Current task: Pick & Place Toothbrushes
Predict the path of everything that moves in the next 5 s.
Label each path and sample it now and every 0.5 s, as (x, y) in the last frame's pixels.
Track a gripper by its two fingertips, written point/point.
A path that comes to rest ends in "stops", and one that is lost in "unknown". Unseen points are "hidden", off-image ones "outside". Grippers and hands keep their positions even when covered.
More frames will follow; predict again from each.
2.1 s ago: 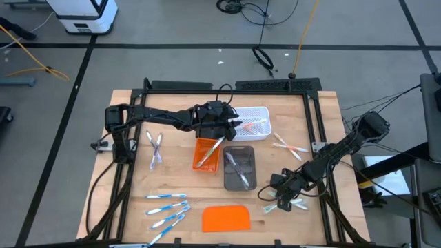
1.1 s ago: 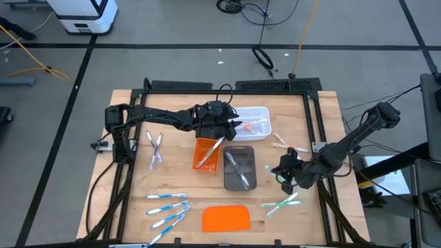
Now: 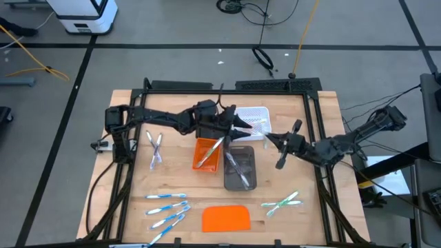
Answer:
green and white toothbrush: (264, 136) (255, 134) (249, 134) (249, 133) (237, 132) (221, 135) (211, 142) (207, 148) stops
robot's left gripper: (252, 128)/(251, 135) (254, 131)/(253, 138) (254, 131)/(253, 137) (253, 134)/(253, 134) (246, 131)/(246, 131) (222, 133)/(222, 133) (212, 142)/(212, 143) (212, 145)/(212, 146) (207, 147)/(209, 148) stops
robot's right gripper: (266, 134)/(266, 134) (256, 128)/(256, 128) (250, 126)/(250, 126) (250, 127)/(250, 127) (251, 129)/(253, 125) stops

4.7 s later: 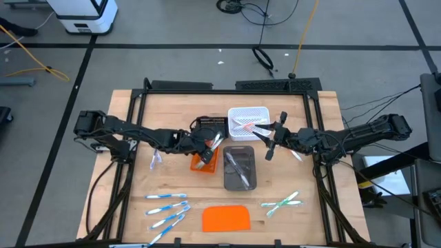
blue and white toothbrush: (166, 196) (166, 196) (166, 196) (166, 196) (167, 196) (168, 196) (169, 195) (189, 174) (212, 152) (222, 147) (230, 143)
robot's left gripper: (207, 144)/(212, 148) (198, 152)/(202, 158) (181, 180)/(183, 188) (174, 189)/(176, 197) (170, 191)/(172, 198) (171, 194)/(171, 194) (180, 190)/(180, 190) (209, 163)/(209, 163) (230, 146)/(231, 146) (236, 142)/(236, 142) (237, 140)/(237, 141)
robot's right gripper: (253, 131)/(255, 125) (253, 131)/(255, 126) (253, 132)/(255, 126) (253, 132)/(255, 126) (253, 132)/(255, 126) (253, 132)/(255, 127) (252, 135)/(254, 129) (248, 142)/(249, 136) (242, 148)/(243, 141) (237, 145)/(238, 137) (237, 141)/(237, 140)

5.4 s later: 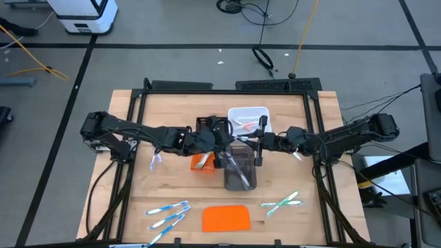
blue and white toothbrush: (231, 141) (230, 125) (224, 118) (217, 120) (212, 124) stops
robot's left gripper: (234, 136)/(234, 137) (221, 131)/(222, 132) (223, 139)/(223, 140) stops
robot's right gripper: (237, 138)/(237, 137) (239, 123)/(239, 122) (229, 114)/(229, 113) (219, 115)/(219, 114) (214, 117)/(214, 117) (214, 119)/(214, 118) (214, 120)/(215, 117) (215, 117)/(218, 110) (224, 120)/(226, 112) (250, 133)/(252, 125) (273, 137)/(276, 129)

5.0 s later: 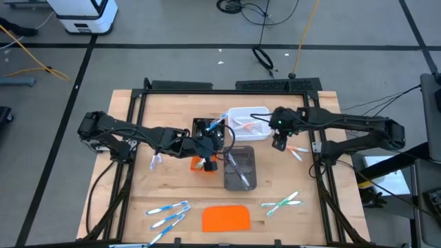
orange and white toothbrush: (291, 147) (291, 147) (291, 147) (290, 148) (289, 146) (275, 135) (263, 130) (259, 126) stops
robot's left gripper: (224, 141)/(224, 142) (224, 141)/(224, 142) (223, 138)/(224, 139) (223, 138)/(224, 139) (225, 137)/(225, 138) (231, 132)/(231, 133) (240, 129)/(240, 131) (250, 123)/(252, 133) (259, 122)/(260, 134) (261, 118)/(264, 130) (262, 119)/(263, 130)
robot's right gripper: (273, 137)/(276, 129) (281, 145)/(284, 138) (280, 148)/(283, 141) (280, 145)/(280, 144) (279, 140)/(279, 140) (268, 129)/(268, 129) (259, 123)/(259, 123) (257, 120)/(257, 120) stops

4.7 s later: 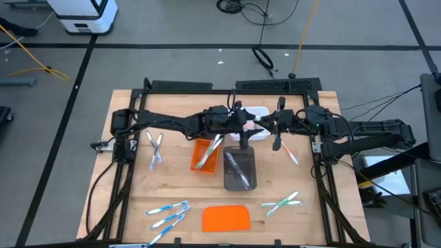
orange and white toothbrush: (256, 125) (256, 125) (256, 125) (255, 123) (250, 118) (244, 112) (242, 114) (242, 122) (243, 127) stops
robot's left gripper: (261, 118)/(263, 129) (262, 123)/(263, 131) (262, 127)/(262, 129) (261, 126)/(261, 127) (252, 120)/(253, 122) (243, 116)/(244, 117) (242, 116)/(242, 117) (241, 119)/(243, 122) (241, 117)/(244, 123) (232, 120)/(235, 126) (201, 128)/(205, 134)
robot's right gripper: (254, 120)/(254, 120) (254, 120)/(254, 120) (254, 120)/(254, 120) (253, 125)/(254, 117) (258, 120)/(261, 108) stops

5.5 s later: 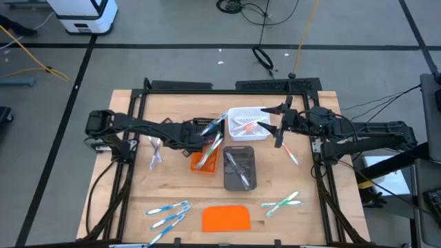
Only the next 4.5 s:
purple and white toothbrush: (156, 151) (156, 151) (156, 151) (156, 152) (156, 153) (155, 153) (159, 148) (178, 139) (200, 133) (208, 134)
robot's left gripper: (174, 132)/(179, 138) (154, 142)/(160, 145) (155, 144)/(161, 147) (154, 142)/(160, 146) (155, 144)/(161, 147) (159, 146)/(159, 147) (163, 143)/(164, 143) (181, 134)/(181, 135) (204, 128)/(204, 129) (219, 130)/(219, 130)
robot's right gripper: (258, 122)/(261, 110) (258, 121)/(261, 110) (258, 121)/(261, 110) (258, 121)/(261, 110) (257, 122)/(260, 110) (256, 122)/(260, 110) (256, 122)/(260, 110) (256, 122)/(259, 110) (251, 123)/(254, 112) (245, 128)/(247, 117)

